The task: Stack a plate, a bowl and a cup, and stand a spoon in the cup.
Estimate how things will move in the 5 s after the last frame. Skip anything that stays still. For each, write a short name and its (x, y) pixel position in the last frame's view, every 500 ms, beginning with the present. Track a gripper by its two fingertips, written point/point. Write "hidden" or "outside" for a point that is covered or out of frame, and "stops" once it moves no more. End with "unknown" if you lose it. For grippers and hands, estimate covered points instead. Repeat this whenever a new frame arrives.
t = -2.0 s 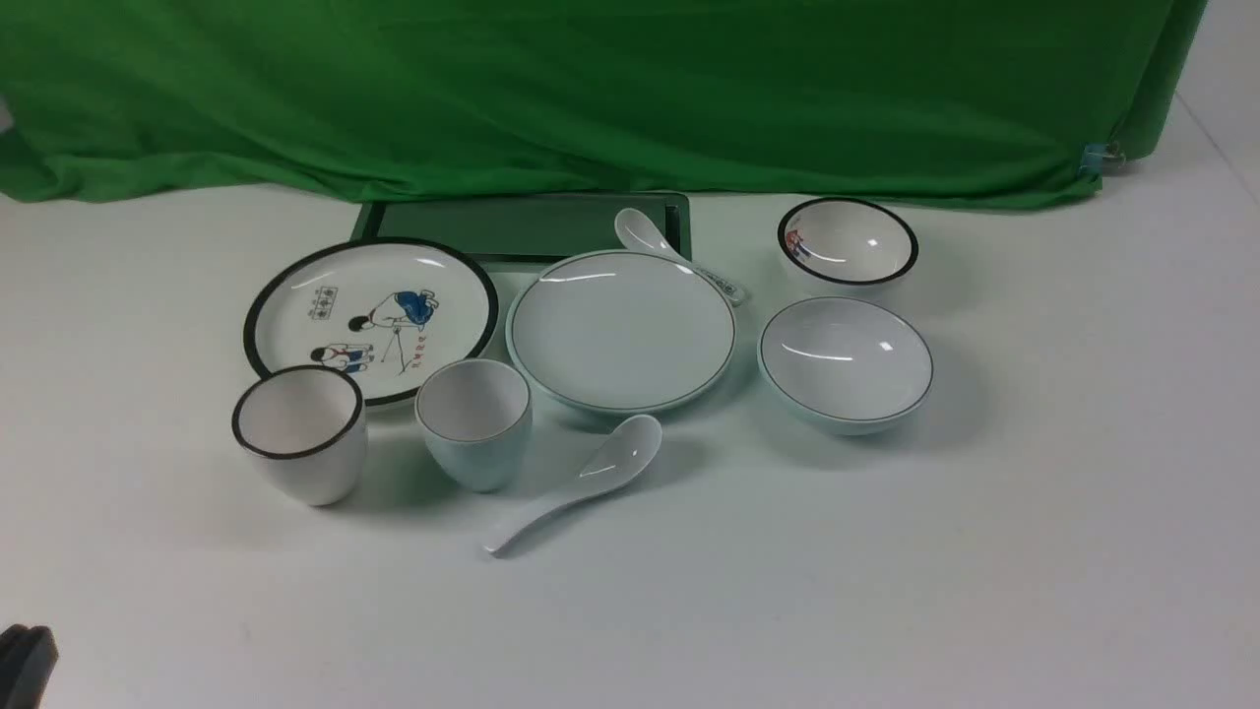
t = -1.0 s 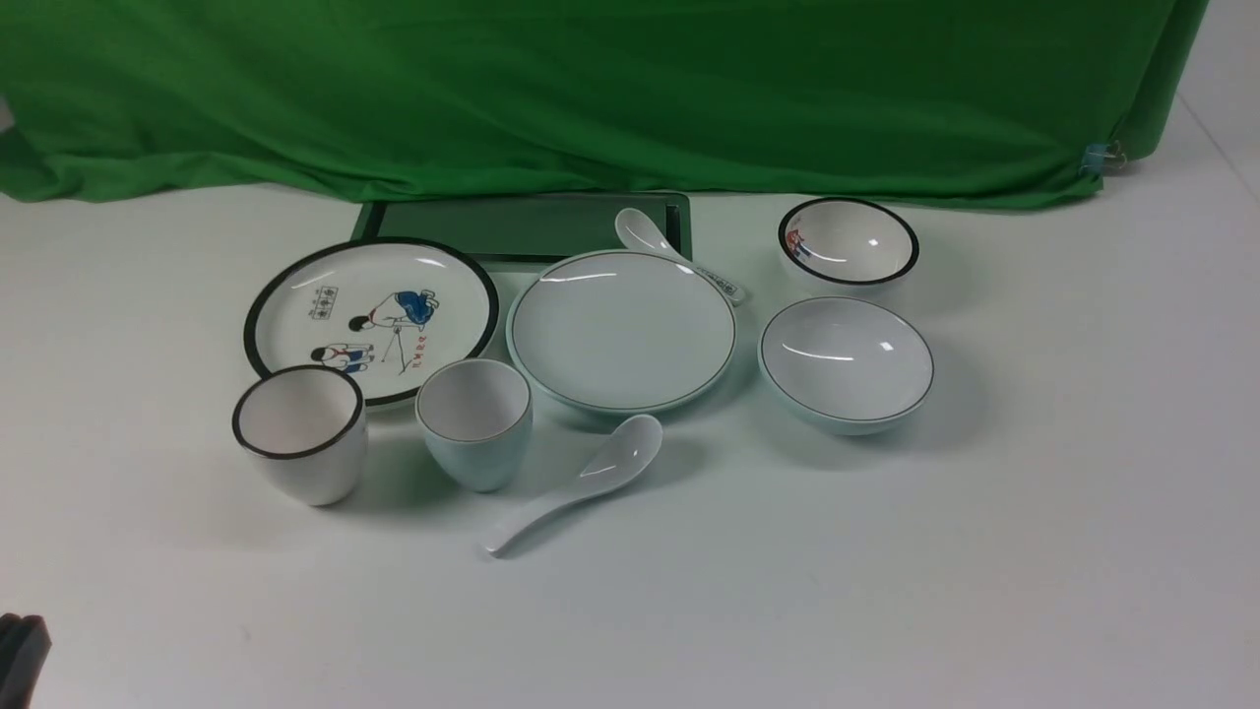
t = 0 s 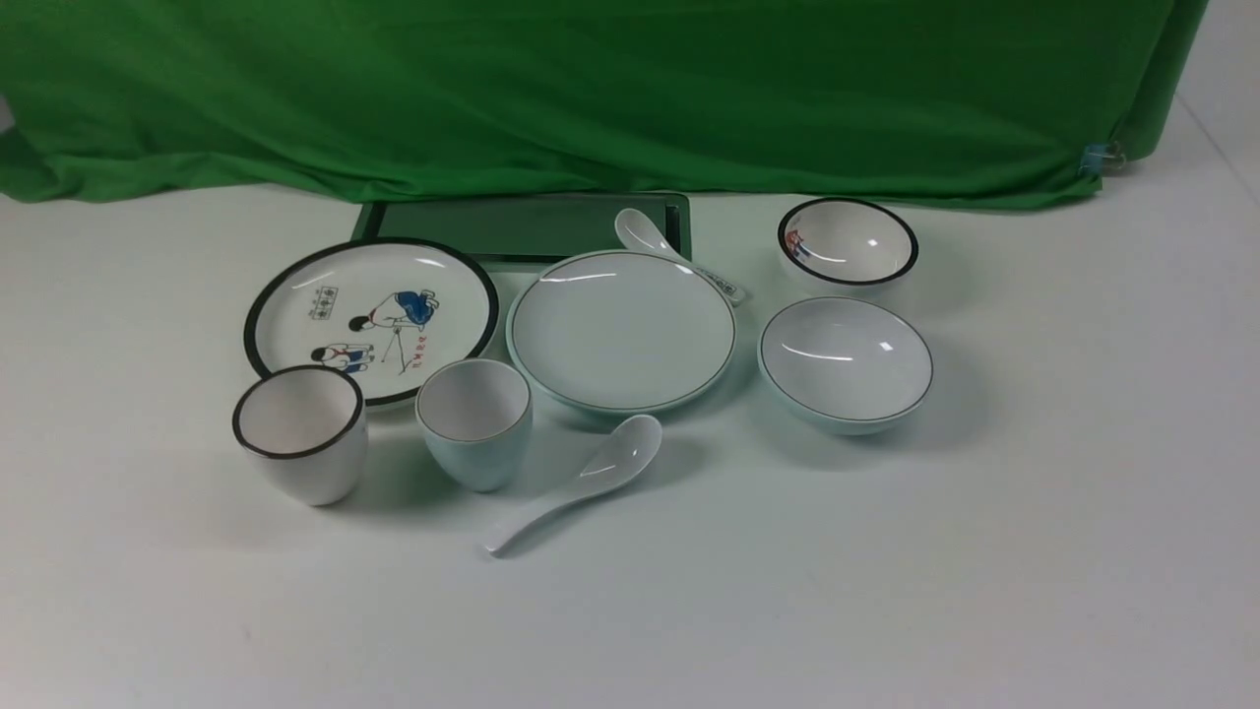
pale blue bowl: (845, 364) (845, 364) (845, 364) (845, 364) (839, 331) (624, 297) (610, 313) (620, 315) stops
pale blue cup: (472, 423) (472, 423) (472, 423) (472, 423) (472, 423) (472, 423) (472, 423) (583, 191) (602, 235) (622, 280) (630, 297)
robot's left gripper: outside (158, 273)/(158, 273) (371, 342)/(377, 343) (375, 320)/(431, 330) (395, 327)/(447, 337) (408, 366)/(463, 386) (444, 394)/(462, 400) (548, 179)/(552, 180) (597, 275)/(602, 277) (529, 203)/(592, 224) (235, 258)/(257, 260)
robot's right gripper: outside outside (1084, 318)/(1085, 317) (894, 337)/(941, 325) (895, 308)/(903, 305) (686, 269)/(694, 266) (670, 283)/(700, 275) (743, 154)/(789, 126) (766, 222)/(808, 192) (724, 265)/(760, 219) (609, 425)/(621, 364)

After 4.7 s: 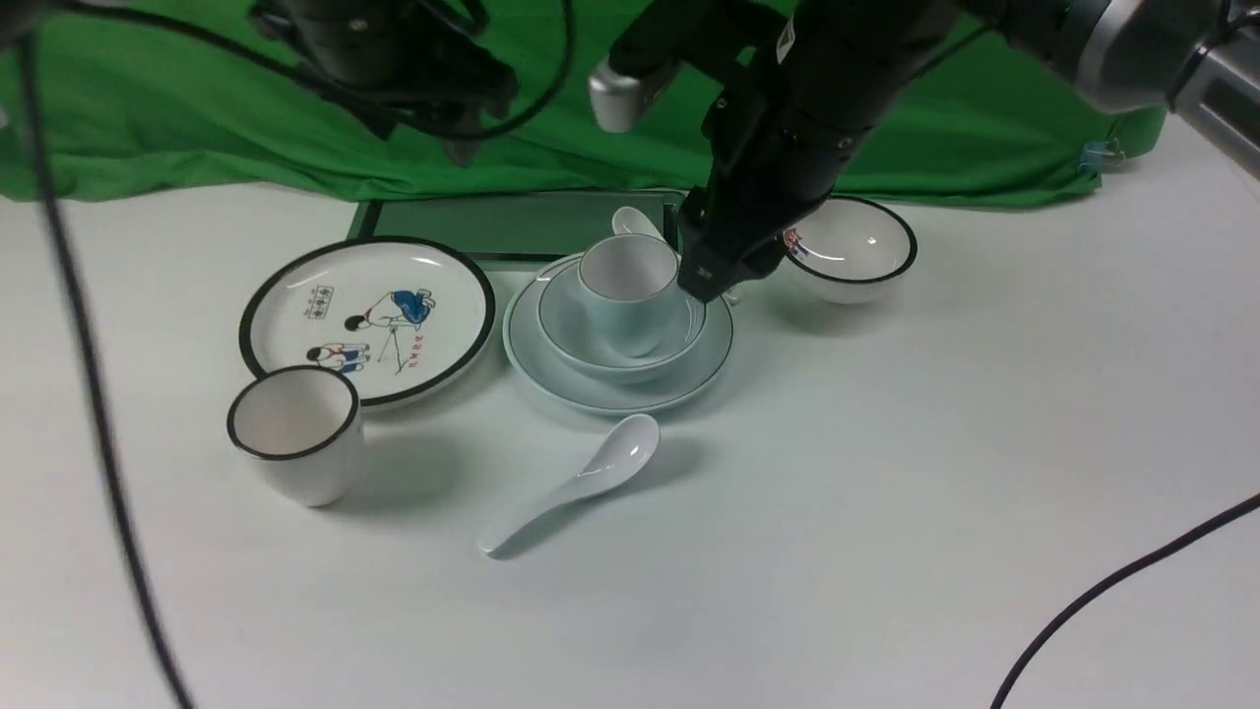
plain white ceramic spoon: (579, 483) (579, 483) (572, 431) (556, 302) (556, 211) (600, 248) stops
robot's left gripper: (392, 129)/(454, 152) (174, 369)/(182, 370) (159, 449)/(167, 450) (158, 400)/(165, 401) (168, 408)/(175, 408) (142, 390)/(150, 392) outside outside outside stops
robot's right gripper: (689, 289)/(720, 237) (556, 482)/(566, 405) (543, 520)/(545, 487) (481, 230)/(488, 221) (528, 199)/(538, 191) (566, 174)/(584, 159) (873, 34)/(875, 32) (1116, 374)/(1119, 372) (1085, 602)/(1089, 599) outside outside

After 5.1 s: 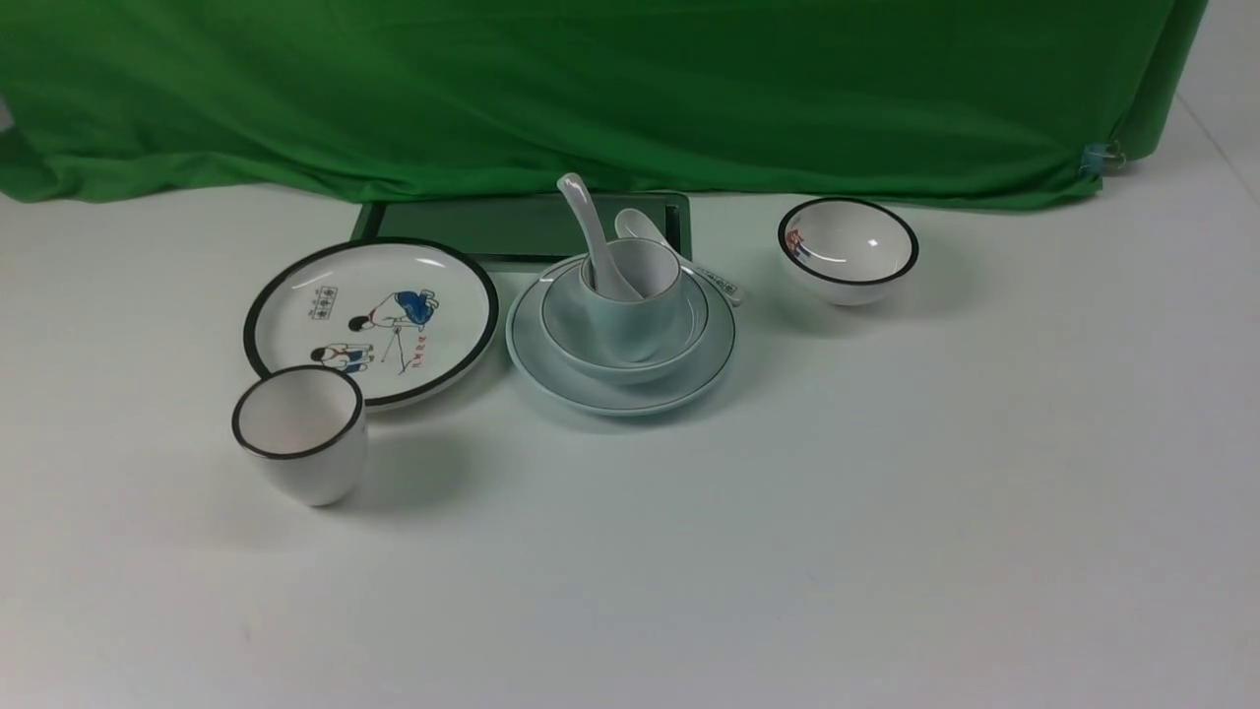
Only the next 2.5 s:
robot's left gripper: outside outside (27, 659)/(51, 662) (22, 652)/(48, 654) stops

